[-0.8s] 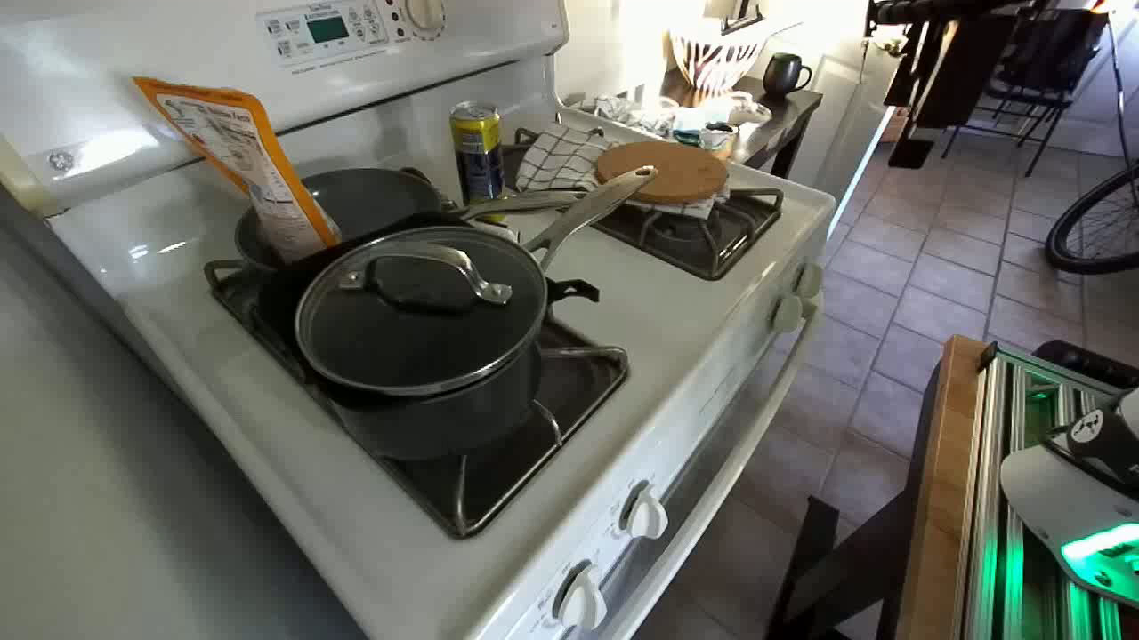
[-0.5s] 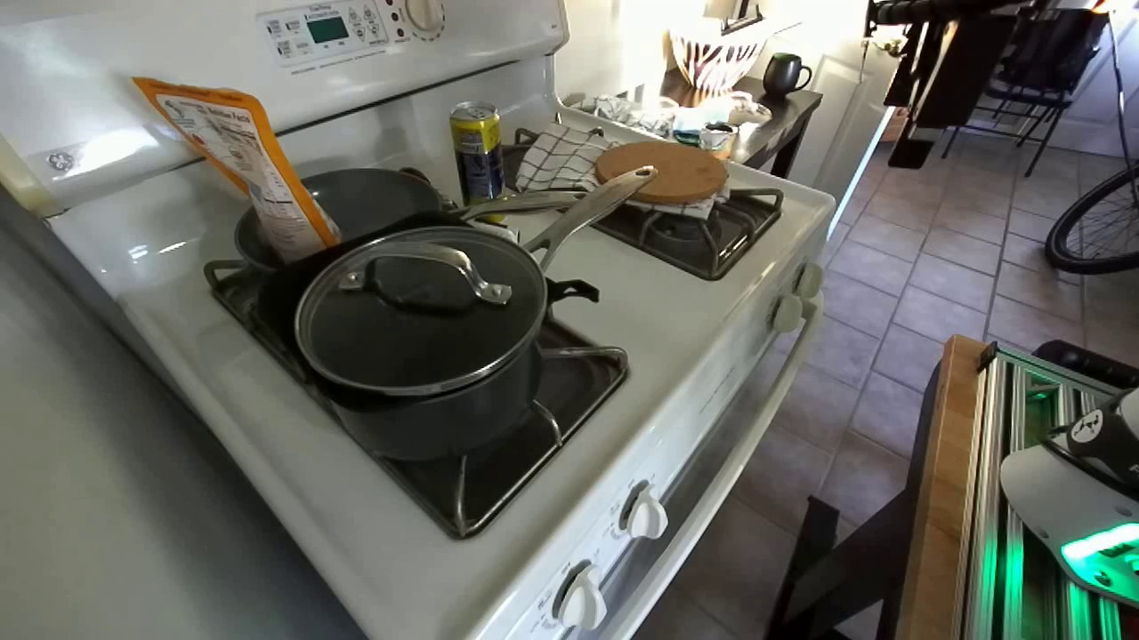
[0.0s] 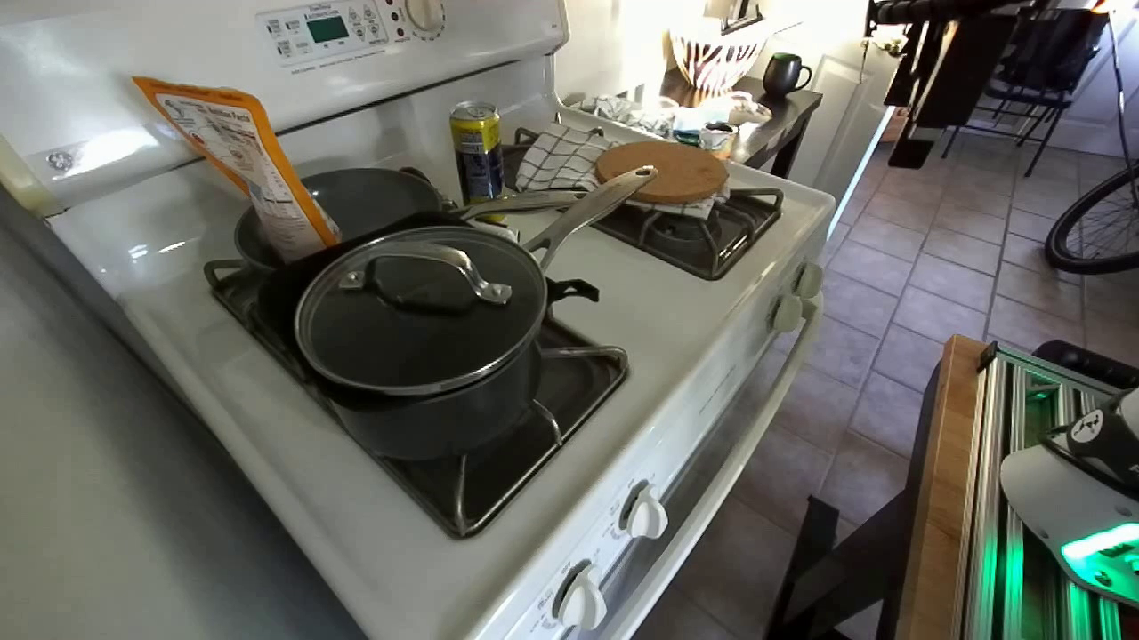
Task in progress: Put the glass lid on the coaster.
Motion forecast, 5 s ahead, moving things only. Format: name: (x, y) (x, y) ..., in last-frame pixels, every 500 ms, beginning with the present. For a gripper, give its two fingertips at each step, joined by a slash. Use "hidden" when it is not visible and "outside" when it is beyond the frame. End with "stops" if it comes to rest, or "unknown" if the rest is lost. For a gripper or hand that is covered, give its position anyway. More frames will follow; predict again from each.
gripper: (895, 104)/(902, 161) (880, 95)/(885, 151) (768, 17)/(758, 68) (609, 43)/(587, 82) (603, 38)/(581, 76) (549, 100)/(509, 140) (502, 173)/(449, 221) (490, 196)/(443, 254) (485, 211)/(439, 272) (472, 259)/(438, 322) (475, 276)/(457, 329)

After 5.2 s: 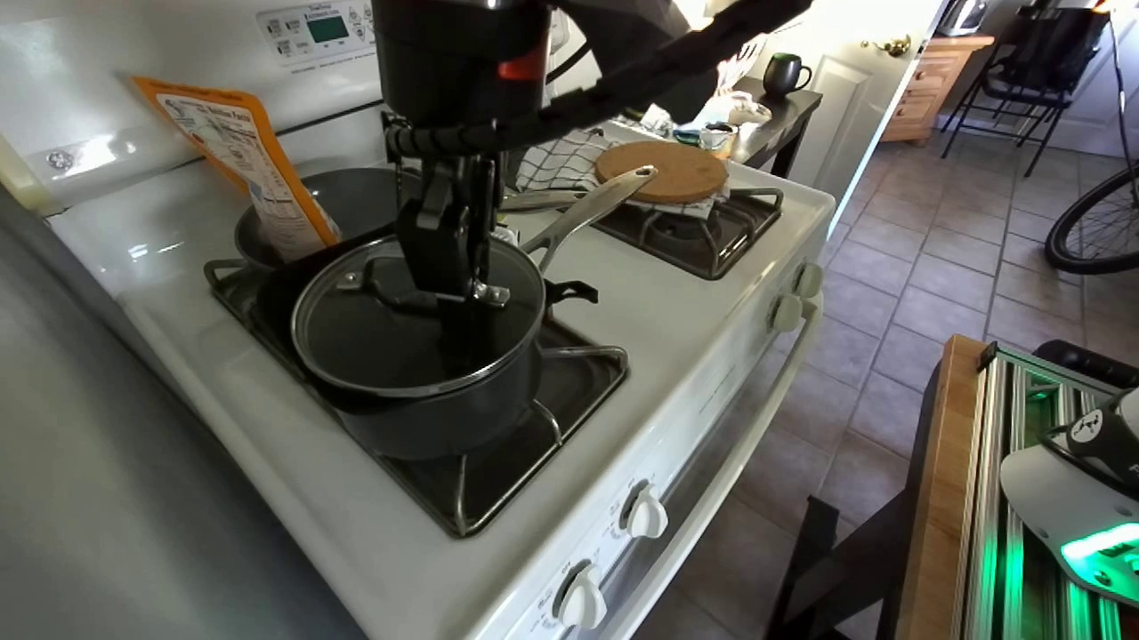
glass lid with metal handle: (418, 313) (415, 310) (410, 308) (399, 253) (468, 132) (547, 86) (578, 66) (630, 47) (666, 50) (680, 85) (691, 117)
gripper: (472, 275)/(459, 316) (460, 277)/(454, 295) (454, 277)/(448, 292) (446, 231)/(439, 245) (519, 114)/(507, 120) (589, 79)/(578, 81) (613, 59)/(601, 60) (668, 28)/(656, 28) (691, 51)/(679, 50) (699, 106)/(688, 106) (710, 111)/(699, 111)

